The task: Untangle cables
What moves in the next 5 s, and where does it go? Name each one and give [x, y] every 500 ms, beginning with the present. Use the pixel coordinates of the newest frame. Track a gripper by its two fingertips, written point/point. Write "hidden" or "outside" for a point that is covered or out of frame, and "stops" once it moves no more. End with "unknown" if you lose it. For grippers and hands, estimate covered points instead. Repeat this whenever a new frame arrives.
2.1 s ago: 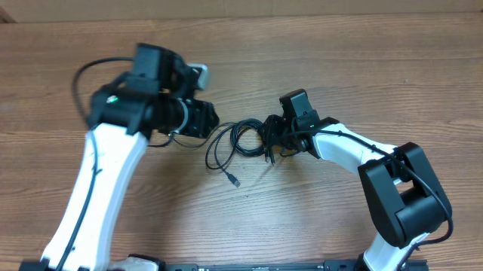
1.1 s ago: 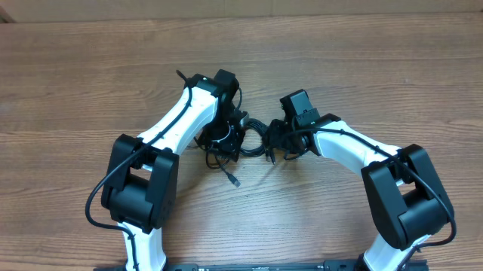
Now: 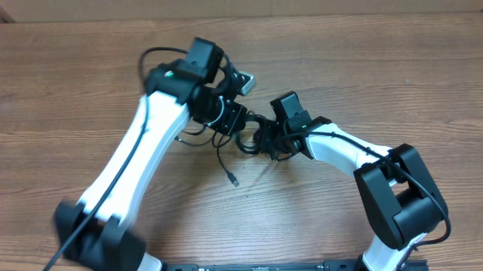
tangled black cable bundle: [235, 139] [236, 138] [235, 143] [235, 145] [235, 145] [235, 145] [235, 145] [235, 146] [229, 147] [222, 141] [220, 138]
robot's left gripper: [242, 125]/[242, 125] [207, 117]/[210, 117] [184, 133]/[192, 133] [220, 148]/[220, 148] [193, 167]/[193, 167] [182, 138]/[183, 138] [207, 152]/[222, 146] [193, 165]/[211, 158] [170, 171]/[190, 165] [110, 110]/[138, 96] [165, 109]/[193, 101]
robot's right gripper: [258, 138]/[270, 141] [256, 135]/[272, 139] [256, 134]/[272, 139] [254, 134]/[272, 139] [254, 133]/[272, 139] [253, 133]/[273, 139] [253, 133]/[273, 139] [252, 133]/[273, 139] [251, 132]/[273, 139] [250, 131]/[277, 139] [259, 140]/[286, 148]

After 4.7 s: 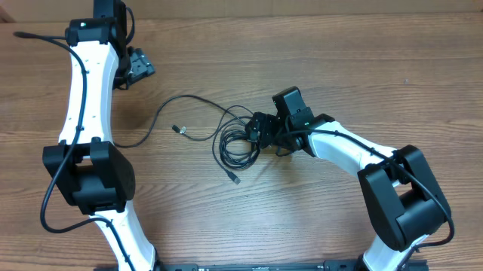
robot's left gripper: [114, 94]/[144, 77] [184, 119]/[211, 115] [198, 135]/[225, 133] [197, 140]/[225, 138] [195, 140]/[227, 138] [197, 132]/[229, 130] [200, 122]/[231, 120] stops
robot's right gripper: [250, 130]/[277, 138] [262, 145]/[287, 153] [255, 158]/[264, 160] [245, 149]/[278, 158] stops

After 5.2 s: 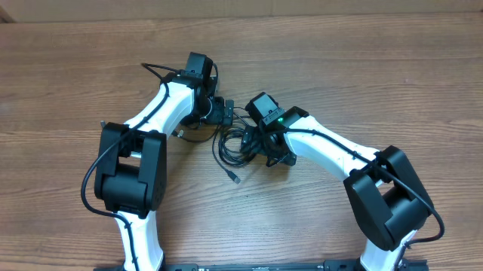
robot's left gripper: [199, 120]/[230, 119] [199, 120]/[230, 119] [205, 121]/[236, 119] [210, 120]/[241, 121] [223, 119]/[253, 119] [210, 117]/[241, 120] [209, 117]/[240, 121] [209, 118]/[240, 121] [209, 118]/[240, 121] [208, 117]/[240, 121] [194, 119]/[212, 116]

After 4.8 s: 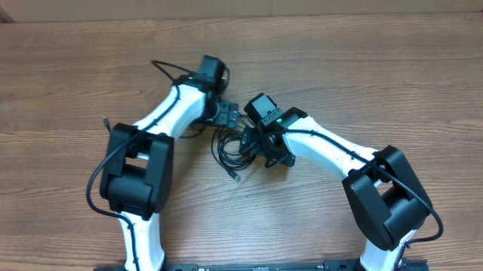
tangled black cable bundle: [221, 139] [220, 139] [231, 144] [236, 144] [239, 143] stops
robot's left gripper: [199, 119]/[231, 121] [199, 119]/[217, 115] [201, 119]/[221, 116] [204, 120]/[225, 116] [198, 122]/[224, 119] [198, 122]/[224, 119] [198, 122]/[224, 119] [197, 122]/[225, 119] [197, 122]/[225, 119] [175, 124]/[200, 115] [182, 120]/[205, 111]
robot's right gripper: [247, 148]/[280, 157] [254, 157]/[255, 158] [260, 167]/[276, 172] [289, 154]/[318, 161] [267, 151]/[286, 155] [246, 171]/[264, 169] [249, 165]/[257, 164] [247, 165]/[259, 163] [245, 154]/[273, 152] [249, 99]/[277, 100] [242, 127]/[265, 122]

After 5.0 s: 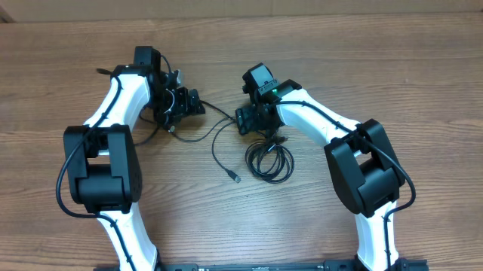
tangled black cable bundle: [241, 143] [241, 143] [227, 140] [212, 137] [195, 133] stops
robot's left gripper: [182, 120]/[205, 111] [209, 132]/[225, 131] [198, 152]/[217, 155] [135, 132]/[158, 128] [132, 134]/[162, 122] [171, 117]/[199, 107] [184, 119]/[213, 109] stops
robot's right gripper: [242, 127]/[265, 122] [291, 97]/[324, 105] [302, 93]/[334, 103] [302, 93]/[334, 103] [302, 93]/[334, 103] [302, 93]/[334, 103] [302, 93]/[334, 103] [302, 93]/[334, 103] [302, 93]/[334, 103] [294, 77]/[324, 89] [273, 95]/[282, 101]

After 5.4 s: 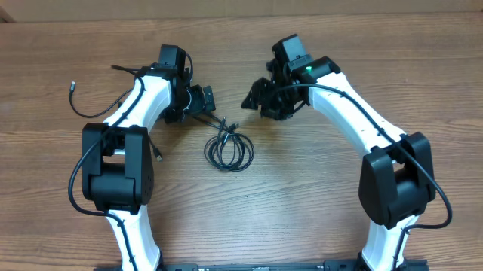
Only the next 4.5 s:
tangled black cable bundle: [195, 133] [195, 133] [195, 133] [195, 133] [195, 133] [195, 129] [200, 119] stops
robot's left gripper: [183, 117]/[213, 107] [173, 118]/[204, 110] [172, 119]/[202, 109] [172, 119]/[202, 109] [172, 119]/[202, 109] [181, 121]/[211, 114] [209, 112]/[222, 112] [222, 115]/[236, 113] [233, 121]/[245, 119] [244, 124]/[244, 124]
robot's right gripper: [245, 109]/[261, 115] [237, 143]/[251, 144] [216, 153]/[226, 154] [201, 159]/[214, 157] [206, 155]/[217, 153] [213, 147]/[213, 147] [236, 107]/[236, 107] [235, 105]/[235, 105] [237, 104]/[237, 104] [239, 107]/[239, 107]

